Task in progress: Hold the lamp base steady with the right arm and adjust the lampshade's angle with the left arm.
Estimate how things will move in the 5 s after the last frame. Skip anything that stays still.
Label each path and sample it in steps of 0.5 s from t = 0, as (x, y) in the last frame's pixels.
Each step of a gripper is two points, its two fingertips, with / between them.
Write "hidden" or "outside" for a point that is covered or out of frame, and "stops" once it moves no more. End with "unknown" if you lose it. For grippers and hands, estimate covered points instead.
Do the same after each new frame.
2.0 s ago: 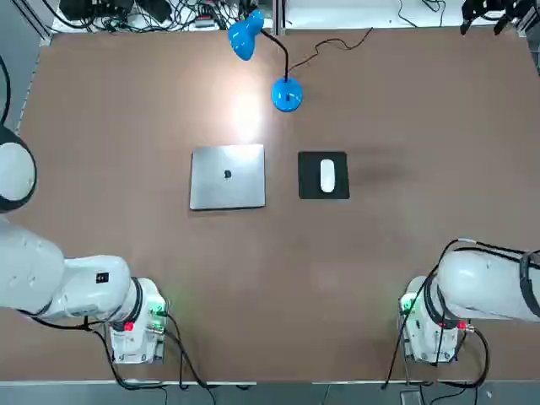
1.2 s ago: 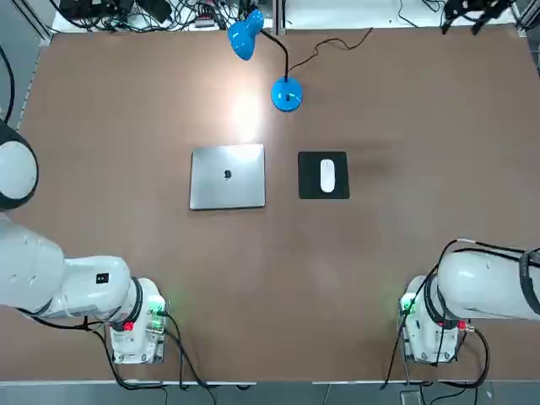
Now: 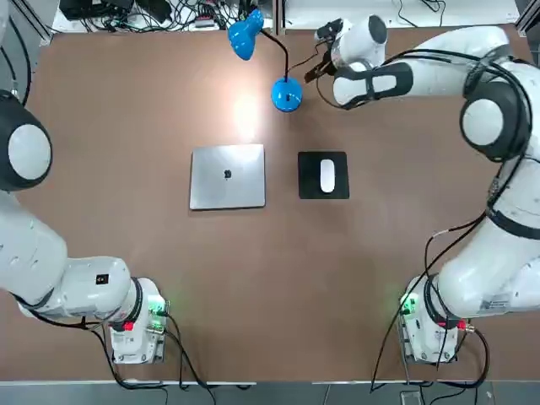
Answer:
left gripper: outside outside outside outside (235, 19)/(247, 7) (239, 24)/(251, 9) (244, 29)/(255, 10) (246, 31)/(256, 11) (250, 32)/(257, 12) (255, 36)/(257, 13) (257, 38)/(256, 15)
right gripper: (305, 82)/(321, 74) (288, 82)/(304, 74) (283, 84)/(299, 78) (283, 83)/(297, 76) (282, 82)/(295, 76) (282, 82)/(292, 77) stops

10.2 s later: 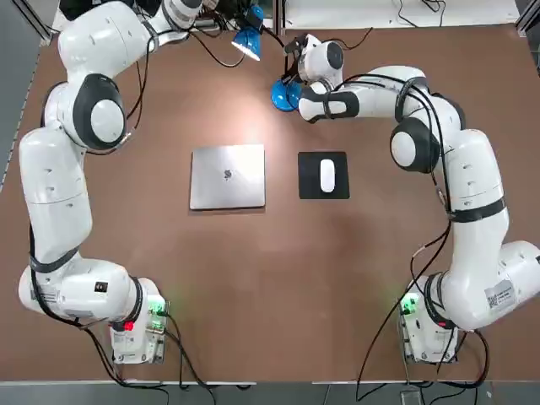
left gripper: (262, 30)/(251, 18) (262, 29)/(252, 17) (262, 28)/(254, 15) (262, 26)/(257, 11) (248, 19)/(244, 6) outside outside outside outside outside outside
right gripper: (283, 82)/(289, 78) (283, 82)/(289, 78) (283, 82)/(289, 78) (283, 82)/(289, 78) (283, 82)/(289, 78) (283, 82)/(289, 78) (282, 82)/(292, 77) (280, 82)/(297, 77) (290, 74)/(310, 69) (329, 58)/(353, 51) (411, 38)/(441, 37)

